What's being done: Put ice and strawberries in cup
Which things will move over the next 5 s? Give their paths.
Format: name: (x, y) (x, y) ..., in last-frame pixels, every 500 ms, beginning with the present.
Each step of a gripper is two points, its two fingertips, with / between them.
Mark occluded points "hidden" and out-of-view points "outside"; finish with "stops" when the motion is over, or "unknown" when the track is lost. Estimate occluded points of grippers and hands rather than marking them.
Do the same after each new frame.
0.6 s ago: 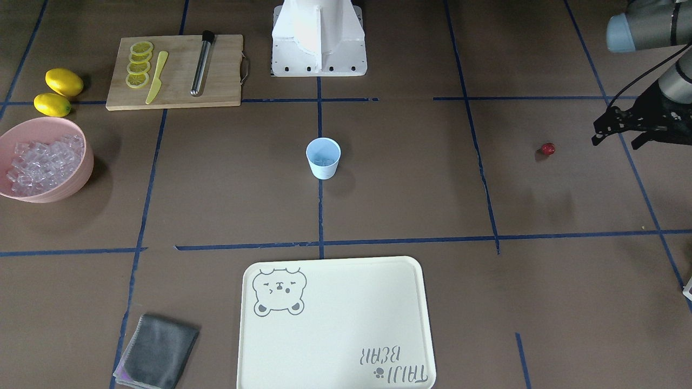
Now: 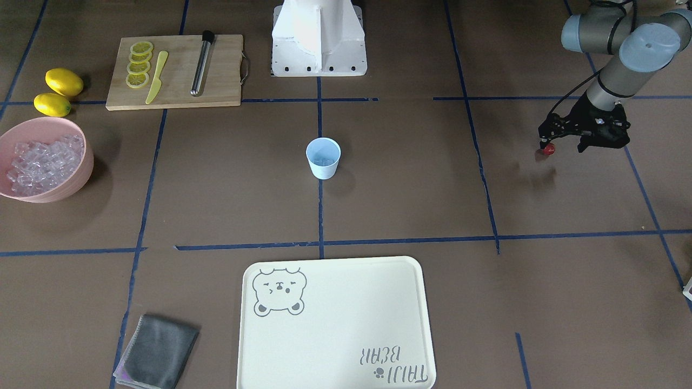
red strawberry: (547, 149) (547, 148) (548, 146) (548, 145) (554, 117) (560, 88) (497, 101) (431, 117) (376, 131) (338, 145) (332, 152)
robot's left gripper: (566, 148)/(532, 144) (560, 148)/(528, 144) (554, 149)/(529, 146) (544, 146)/(533, 144) (554, 129)/(543, 127) (557, 88)/(543, 86) (499, 87)/(484, 86) (428, 108)/(414, 109) (373, 140)/(359, 142) (343, 145)/(330, 147) (338, 140)/(320, 143)

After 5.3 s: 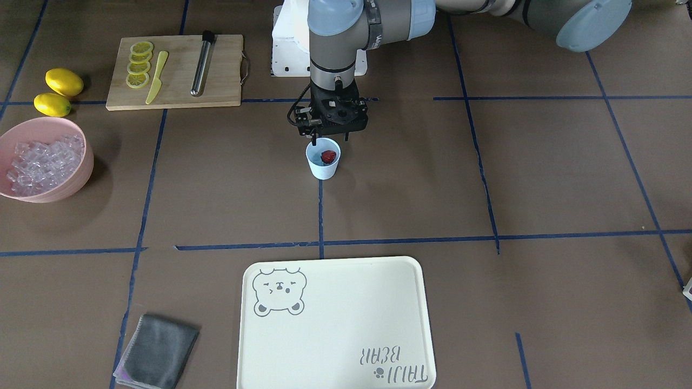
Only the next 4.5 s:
robot's left gripper: (345, 136)/(310, 141) (389, 143)/(350, 145) (495, 145)/(453, 140) (616, 139)/(569, 131) outside/(653, 108) outside/(691, 97) outside/(688, 95) stops

